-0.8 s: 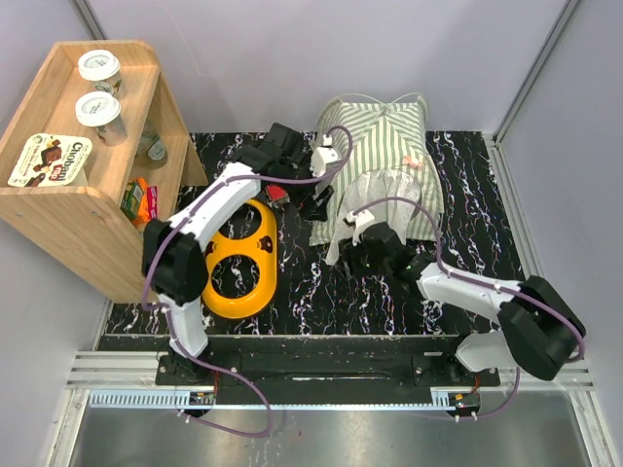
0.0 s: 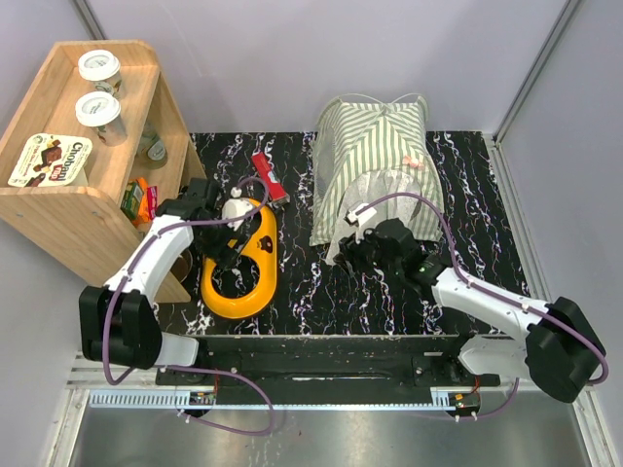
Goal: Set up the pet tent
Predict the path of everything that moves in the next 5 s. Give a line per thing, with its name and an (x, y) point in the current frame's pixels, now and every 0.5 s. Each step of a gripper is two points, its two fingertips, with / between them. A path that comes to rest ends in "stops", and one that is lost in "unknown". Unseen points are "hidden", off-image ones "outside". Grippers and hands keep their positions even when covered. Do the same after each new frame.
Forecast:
steel bowl: (171, 263) hidden hidden (186, 253) (209, 256) (228, 264) (230, 273) stops
robot's left gripper: (211, 250)/(231, 266) (184, 260)/(195, 269) (186, 271)/(191, 275) (197, 271)/(197, 271) (209, 262)/(209, 262) (233, 291)/(233, 291) (232, 273)/(243, 302) (185, 216)/(205, 240) (179, 208)/(185, 218) (170, 205)/(177, 217) (171, 224)/(172, 225)
robot's right gripper: (335, 259)/(348, 247) (333, 263)/(346, 251) (333, 265)/(345, 253) (303, 249)/(313, 235) (302, 252)/(311, 239) (303, 253)/(313, 240) (304, 254)/(314, 241) (308, 261)/(318, 248) (311, 265)/(320, 251) stops

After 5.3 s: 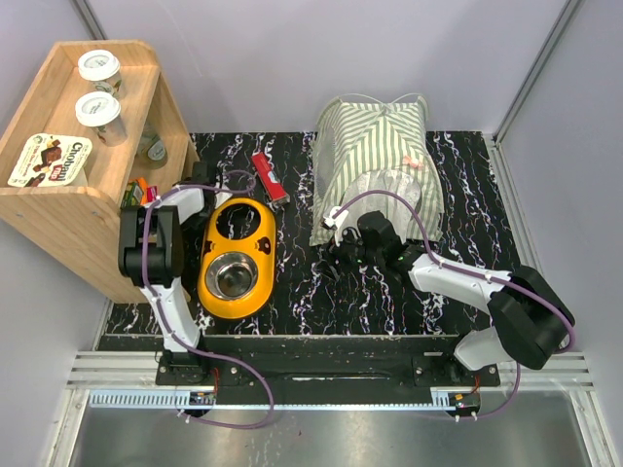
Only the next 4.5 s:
yellow double bowl holder: (237, 258) (237, 258) (237, 258) (237, 258) (237, 258) (247, 258) (270, 263) stops
steel bowl: (231, 275) (231, 275) (231, 275) (231, 275) (231, 275) (240, 276) (262, 280) stops
steel bowl: hidden (223, 197) (235, 218) (238, 220) (239, 220) (250, 219) (275, 224) stops
robot's left gripper: (180, 224)/(180, 224) (222, 211)/(222, 211) (247, 235)/(247, 235) (246, 233)/(258, 250) (198, 249)/(202, 253) (207, 245)/(210, 248) (234, 247)/(237, 250) (217, 243)/(235, 262) (216, 240)/(240, 261) (209, 234)/(240, 244)
robot's right gripper: (314, 268)/(323, 254) (314, 269)/(323, 254) (314, 269)/(323, 255) (316, 270)/(325, 255) (315, 270)/(325, 255) (318, 269)/(327, 255) (329, 266)/(341, 251) (360, 239)/(380, 227) (458, 215)/(487, 228) (472, 236)/(498, 253)

